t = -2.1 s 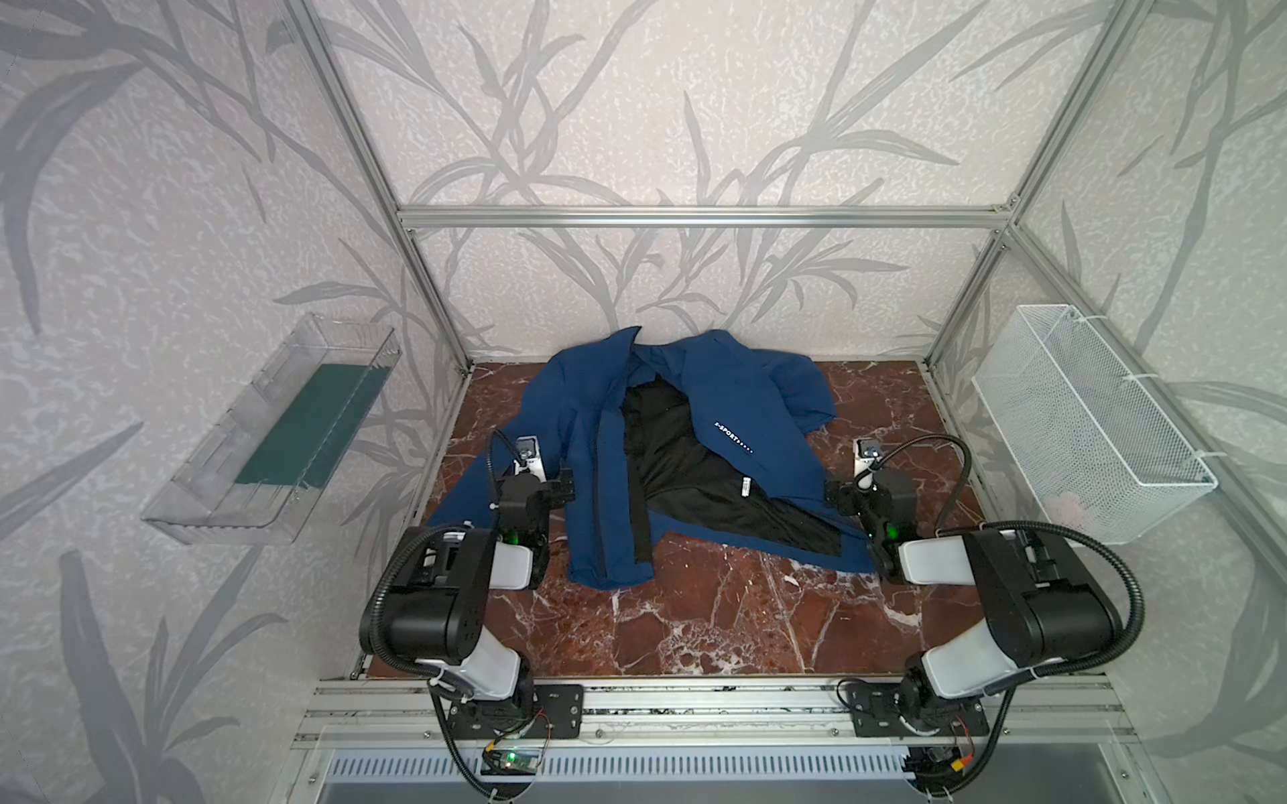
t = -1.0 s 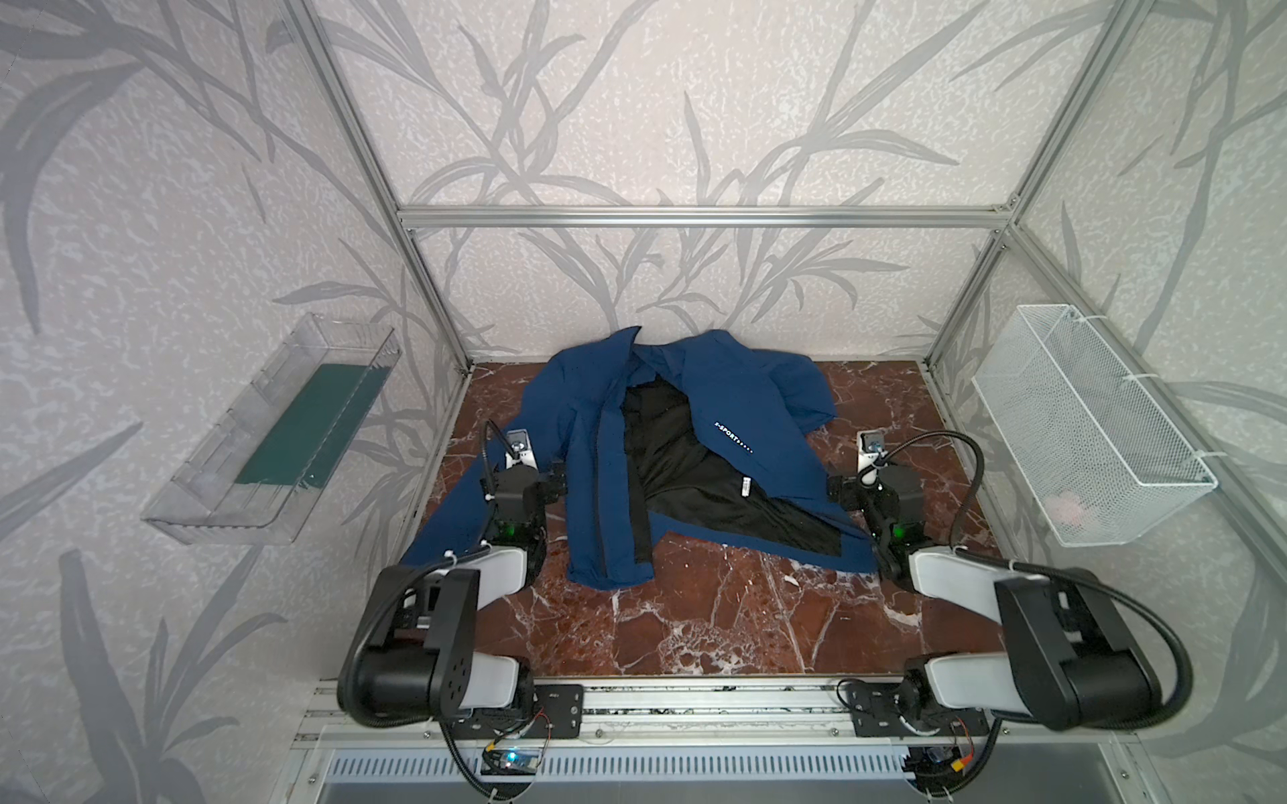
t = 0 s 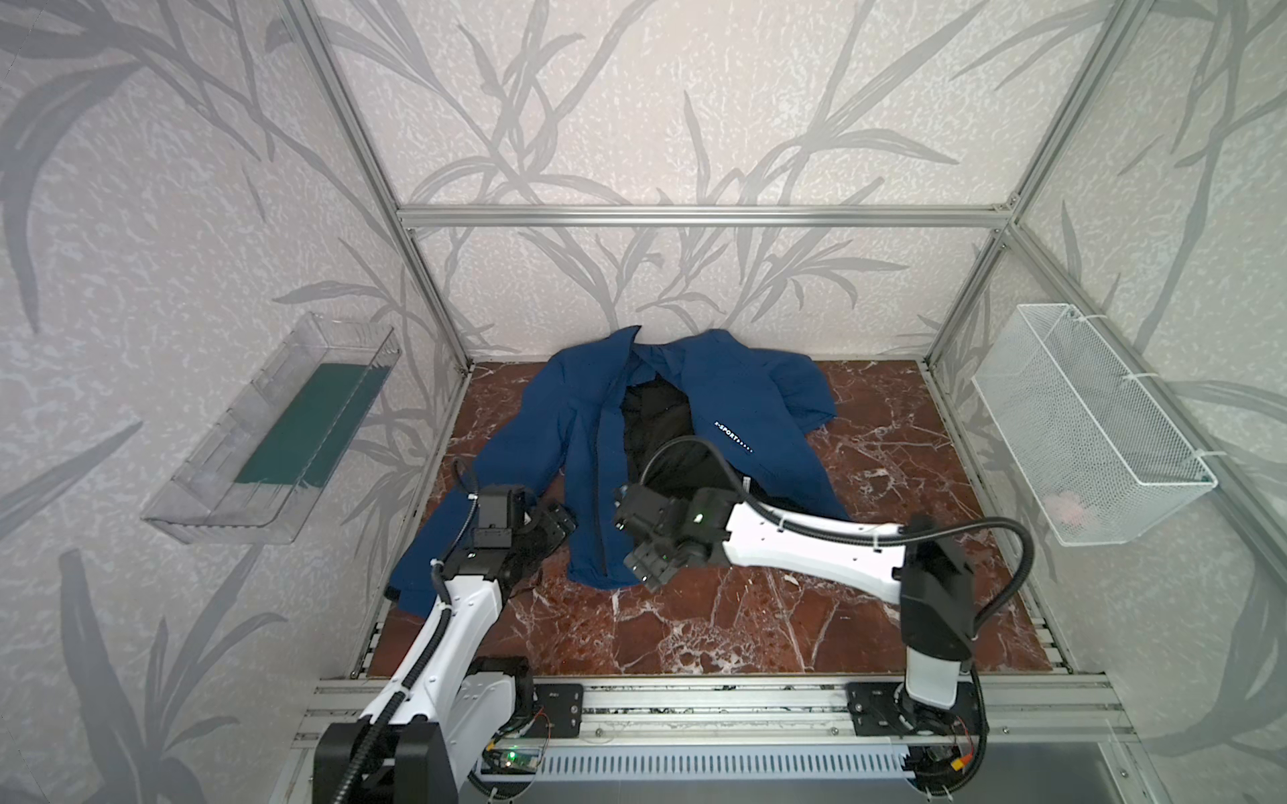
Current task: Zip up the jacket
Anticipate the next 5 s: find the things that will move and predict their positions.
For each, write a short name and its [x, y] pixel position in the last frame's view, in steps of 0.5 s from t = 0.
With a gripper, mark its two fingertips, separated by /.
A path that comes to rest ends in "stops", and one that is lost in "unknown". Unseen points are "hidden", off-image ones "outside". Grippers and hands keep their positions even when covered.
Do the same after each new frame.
left gripper: [543, 500]/[575, 523] [532, 503]/[558, 521] [521, 505]/[541, 519] [567, 483]/[589, 498] [642, 480]/[666, 501] [657, 491]/[679, 507] [644, 498]/[663, 512] [633, 509]/[649, 523] stops
right gripper: [617, 519]/[640, 571] [586, 523]/[617, 573] [555, 527]/[595, 575] [654, 486]/[666, 534] [675, 487]/[682, 501] [666, 490]/[674, 504] [669, 494]/[675, 507] [670, 501]/[674, 513] [658, 500]/[663, 515] [648, 499]/[654, 515] [644, 502]/[650, 515]

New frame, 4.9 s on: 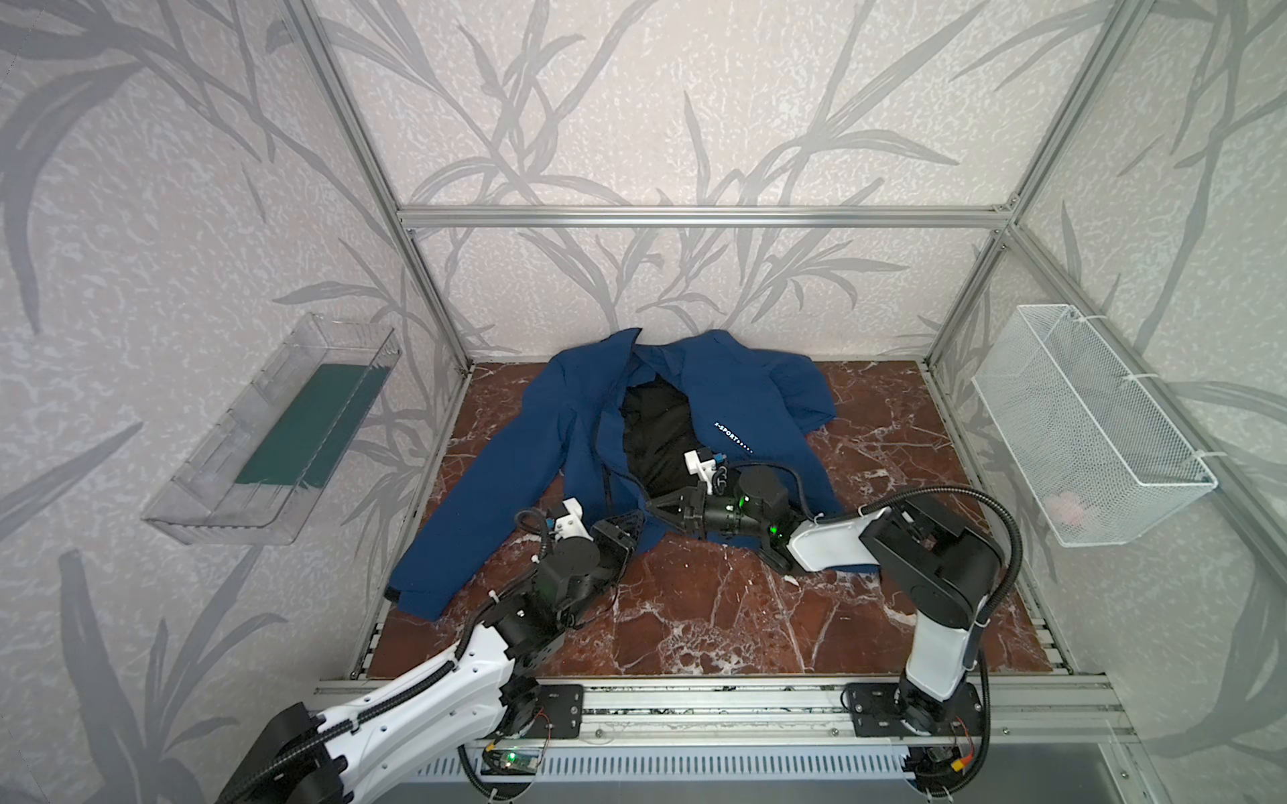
left gripper: [629, 517]/[641, 527] [627, 519]/[637, 527] [627, 519]/[636, 527] [626, 522]/[632, 528] [630, 527]/[634, 531] [630, 527]/[635, 531] [622, 523]/[626, 527] [605, 513]/[609, 517] [594, 531]/[598, 535] [600, 533]/[604, 537] [604, 534]/[608, 538]
right gripper: [646, 500]/[651, 515] [637, 507]/[646, 517] [642, 507]/[650, 518] [688, 503]/[698, 522] [796, 501]/[815, 525] [844, 522]/[865, 548] [801, 540]/[809, 550] [694, 575]/[702, 579] [670, 572]/[678, 577] [675, 568]/[681, 574] [665, 561]/[671, 567]

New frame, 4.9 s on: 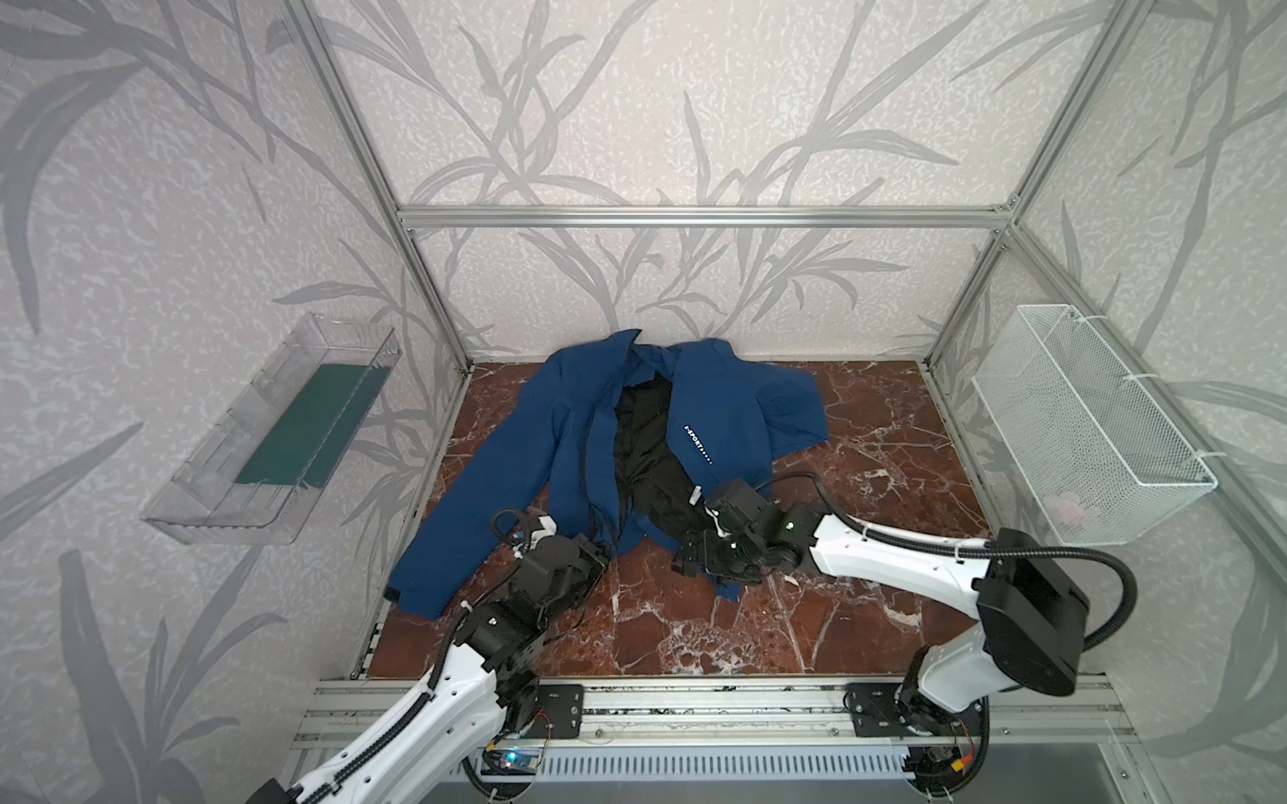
left gripper: [605, 535]/[609, 539] [610, 538]/[614, 542] [627, 551]/[631, 555] [641, 561]/[646, 565] stops
right gripper: [674, 565]/[680, 571] [666, 547]/[673, 558] [724, 542]/[731, 559] [777, 545]/[785, 566] [799, 559]/[809, 582] [804, 554]/[820, 584] [809, 548]/[823, 578] [812, 553]/[823, 568] [811, 547]/[823, 569] [807, 537]/[821, 574] [802, 535]/[815, 567]

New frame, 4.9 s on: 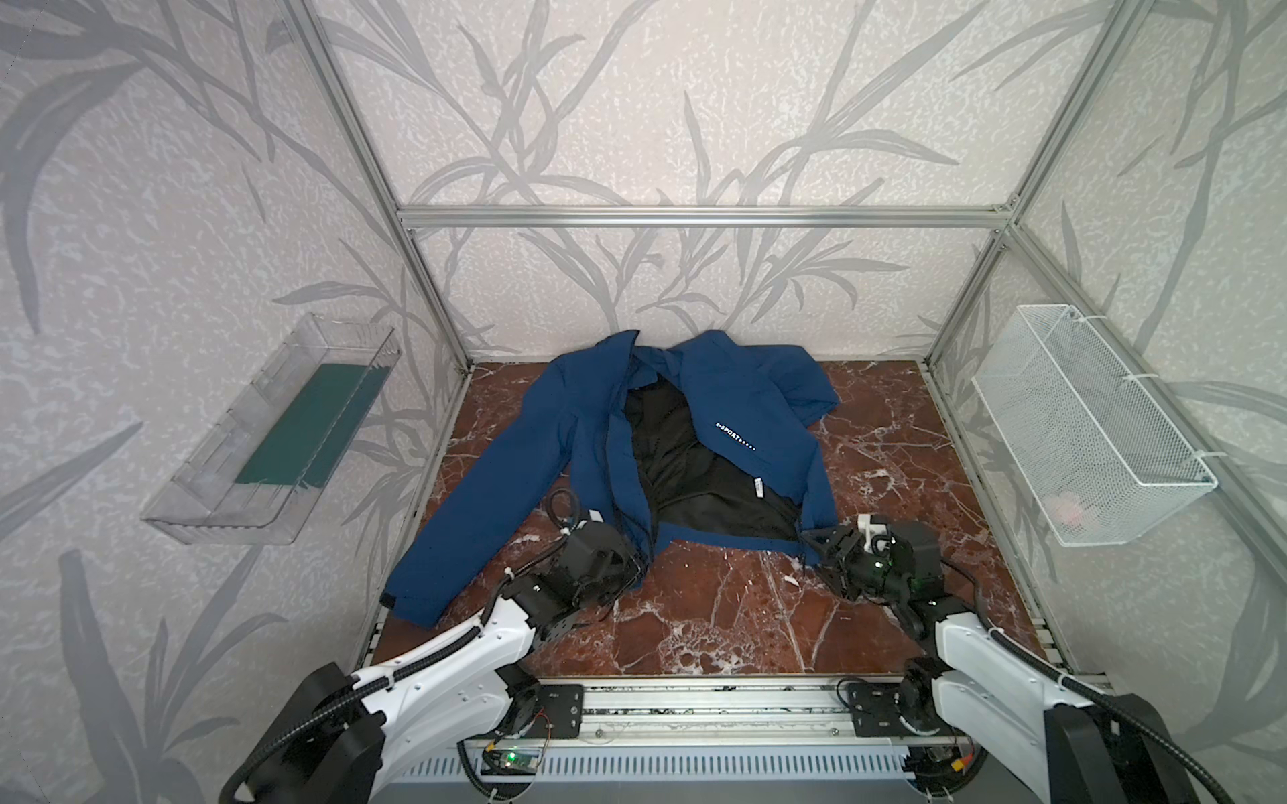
left gripper: [641, 559]/[646, 563] [643, 555]/[647, 559] [681, 491]/[685, 495] [680, 472]/[684, 476] [641, 489]/[645, 494] [631, 508]/[635, 512] [660, 505]/[664, 509] [684, 495]/[688, 499] stops
right gripper: [802, 533]/[816, 571] [802, 543]/[808, 551] [813, 504]/[817, 510] [834, 465]/[838, 471] [838, 532]/[842, 538] [833, 509]/[837, 515] [823, 510]/[827, 516] [820, 540]/[824, 547] [818, 544]/[822, 551] [814, 535]/[818, 544] [811, 530]/[815, 539]

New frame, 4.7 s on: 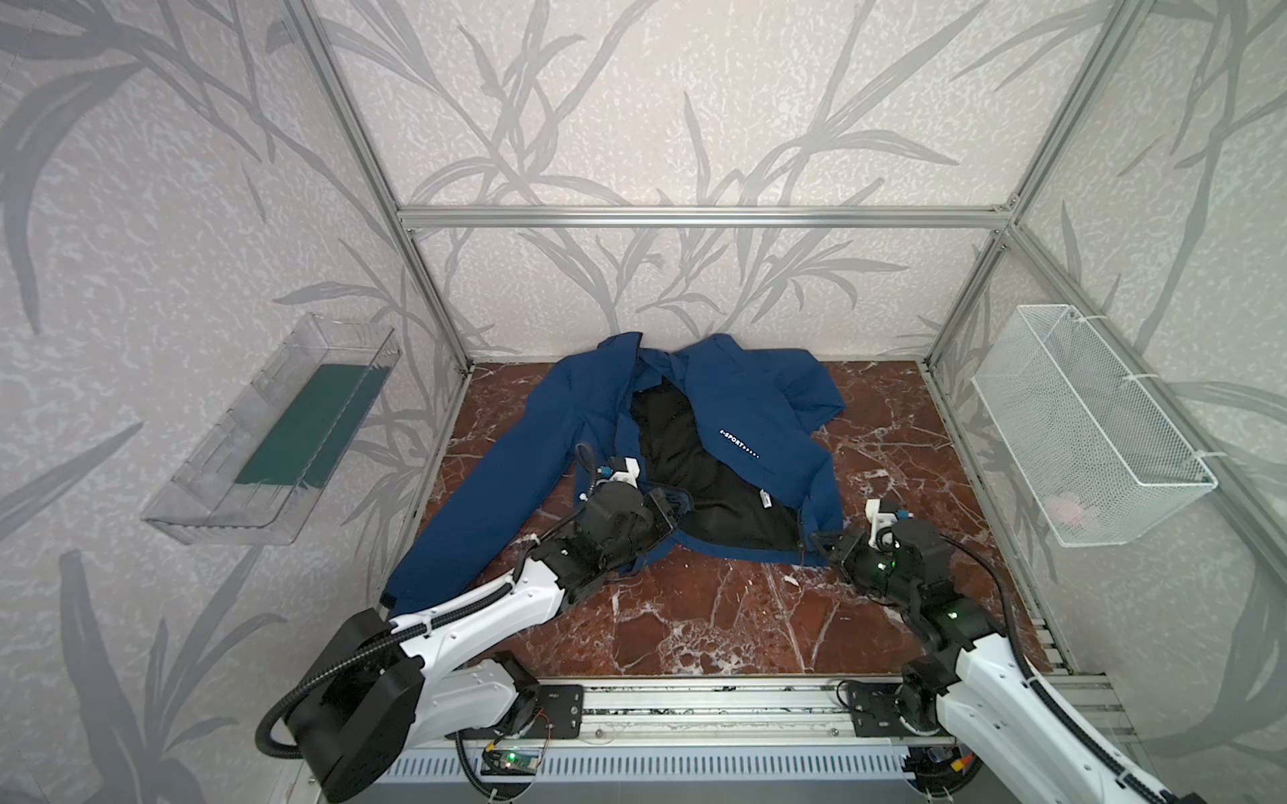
left gripper: [684, 494]/[688, 498] [687, 500]/[691, 505] [690, 505]/[694, 509] [708, 509]/[712, 513] [763, 522]/[767, 526] [794, 472]/[798, 476] [819, 500]/[823, 504] [819, 506]/[823, 510] [816, 508]/[821, 512] [814, 511]/[818, 515] [796, 491]/[800, 495]
right gripper: [812, 533]/[816, 543] [810, 529]/[814, 538] [816, 530]/[820, 538] [821, 544]/[825, 552] [794, 567]/[798, 573] [798, 573]/[802, 579] [806, 575]/[810, 581] [814, 573]/[818, 579] stops

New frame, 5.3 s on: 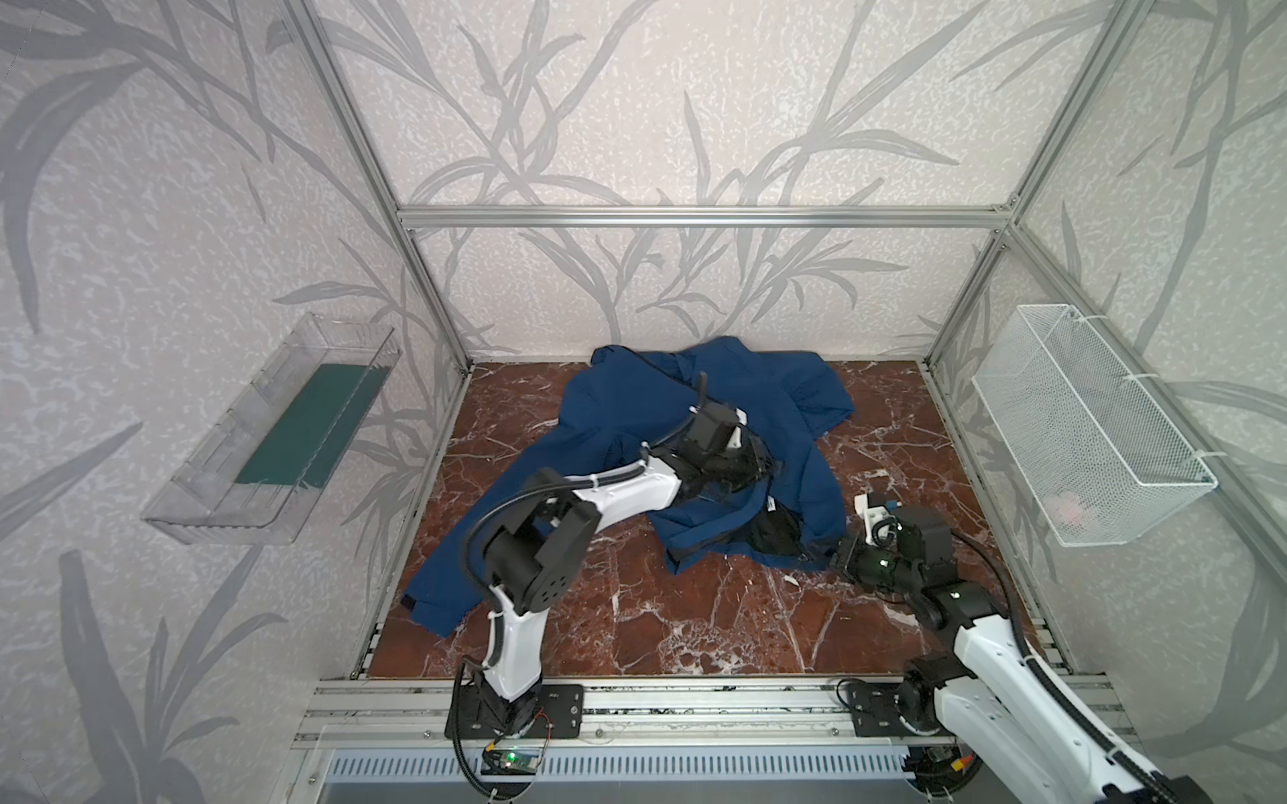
left gripper: [772, 462]/[776, 466] [723, 421]/[727, 425] [689, 380]/[693, 384] [685, 346]/[691, 350] [679, 329]/[685, 333] [662, 318]/[668, 322] [665, 316]/[671, 320] [668, 317]/[674, 321] [671, 319]/[677, 323] stops
right gripper: [824, 551]/[829, 557] [804, 449]/[809, 450] [775, 378]/[781, 376] [756, 330]/[762, 326] [717, 319]/[723, 315] [722, 322]/[728, 318] [705, 323]/[711, 319] stops

